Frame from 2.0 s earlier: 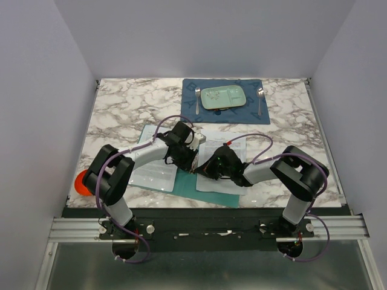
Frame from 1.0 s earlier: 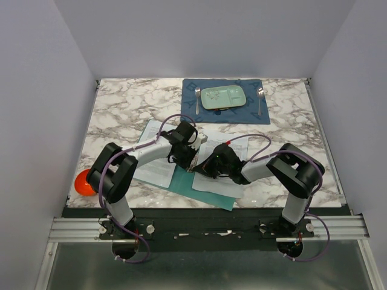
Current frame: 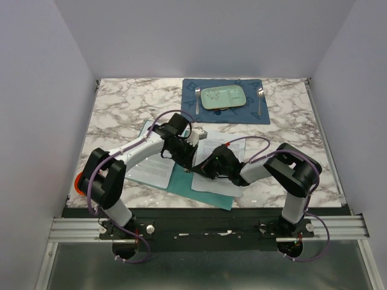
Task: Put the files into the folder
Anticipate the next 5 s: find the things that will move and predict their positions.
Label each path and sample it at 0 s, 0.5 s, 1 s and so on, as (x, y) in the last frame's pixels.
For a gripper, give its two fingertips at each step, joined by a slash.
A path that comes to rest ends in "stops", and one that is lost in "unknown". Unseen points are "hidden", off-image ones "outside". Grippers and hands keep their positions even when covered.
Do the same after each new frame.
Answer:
robot's left gripper: (191, 168)/(191, 168) (185, 168)/(187, 170) (184, 167)/(187, 169) (183, 168)/(186, 169) (184, 168)/(185, 168) (185, 169)/(185, 169) (184, 168)/(185, 168) (185, 168)/(185, 168) (186, 169)/(186, 169) (185, 170)/(185, 170) (180, 169)/(180, 169)

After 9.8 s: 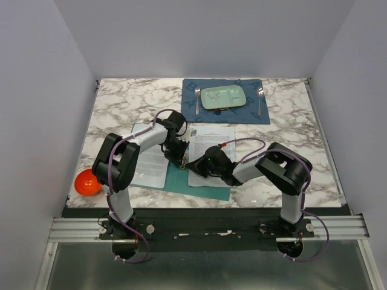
teal folder with metal clip: (180, 160) (178, 160) (175, 163) (173, 164) (173, 165) (176, 167) (181, 169) (180, 169) (179, 168) (184, 170) (189, 172)
white printed paper sheets: (212, 156) (211, 154) (209, 154) (209, 155) (209, 158) (213, 167) (218, 175) (217, 174) (215, 173) (210, 187) (206, 198)
robot's left gripper: (182, 167)/(182, 167) (182, 167)/(182, 167) (192, 171)/(192, 171) (187, 155)/(187, 155) (172, 153)/(172, 153) (179, 156)/(179, 156) (182, 157)/(185, 159) (174, 174)/(176, 175) (175, 167)/(177, 168) (182, 160)/(184, 161) (184, 161)/(187, 162)

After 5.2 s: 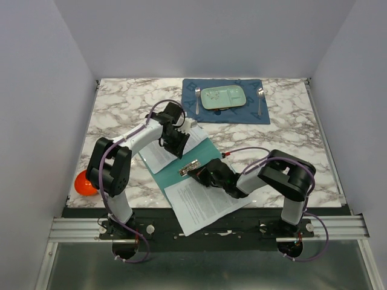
teal folder with metal clip: (189, 172) (189, 172) (189, 172) (188, 170) (183, 167) (182, 166) (181, 166) (180, 166) (180, 166) (177, 166) (174, 167)
white printed paper sheets: (206, 198) (206, 198) (206, 198) (209, 195) (213, 180) (213, 177) (213, 176) (213, 176) (213, 175) (214, 169) (213, 170)
robot's left gripper: (179, 156)/(182, 158) (179, 166)/(181, 167) (179, 168)/(180, 169) (179, 169)/(180, 169) (179, 170)/(180, 171) (179, 171)/(180, 171) (179, 171)/(180, 171) (179, 171)/(179, 171) (178, 171)/(180, 171) (178, 172)/(183, 172) (174, 164)/(185, 164)

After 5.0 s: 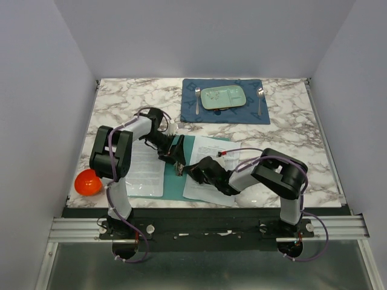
white printed paper sheets: (213, 170) (216, 170) (218, 170) (218, 170) (217, 170) (217, 170) (217, 170) (217, 170) (216, 169) (210, 168) (202, 168)
robot's left gripper: (174, 164)/(185, 164) (163, 135)/(176, 142) (137, 147)/(154, 155) (134, 152)/(150, 160) (133, 152)/(149, 161) (133, 149)/(149, 159) (135, 144)/(151, 154) (137, 145)/(153, 155) (140, 146)/(155, 156) (143, 149)/(158, 159) (143, 151)/(158, 160)
robot's right gripper: (186, 172)/(186, 172) (193, 172)/(193, 172) (183, 170)/(183, 170) (175, 171)/(175, 171) (178, 149)/(178, 149) (199, 139)/(206, 143) (245, 158)/(256, 165) (241, 161)/(249, 165) (241, 162)/(241, 162) (234, 159)/(234, 159) (225, 157)/(225, 157)

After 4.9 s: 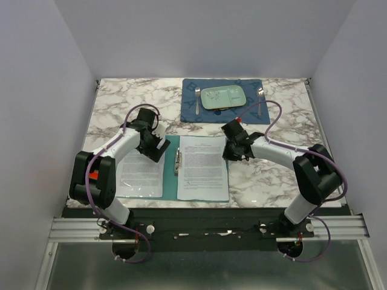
robot's left gripper: (143, 150)/(158, 160) (142, 152)/(158, 162) (142, 153)/(157, 163) (142, 154)/(157, 164) (141, 152)/(157, 163) (137, 147)/(153, 158) (127, 149)/(143, 160) stops
robot's right gripper: (226, 158)/(226, 158) (223, 158)/(223, 158) (222, 159)/(222, 159) (222, 159)/(222, 159) (218, 156)/(227, 159) (207, 146)/(216, 148) (177, 142)/(183, 144) (173, 143)/(179, 145) (172, 145)/(178, 147) (172, 146)/(177, 148) (171, 146)/(175, 148)

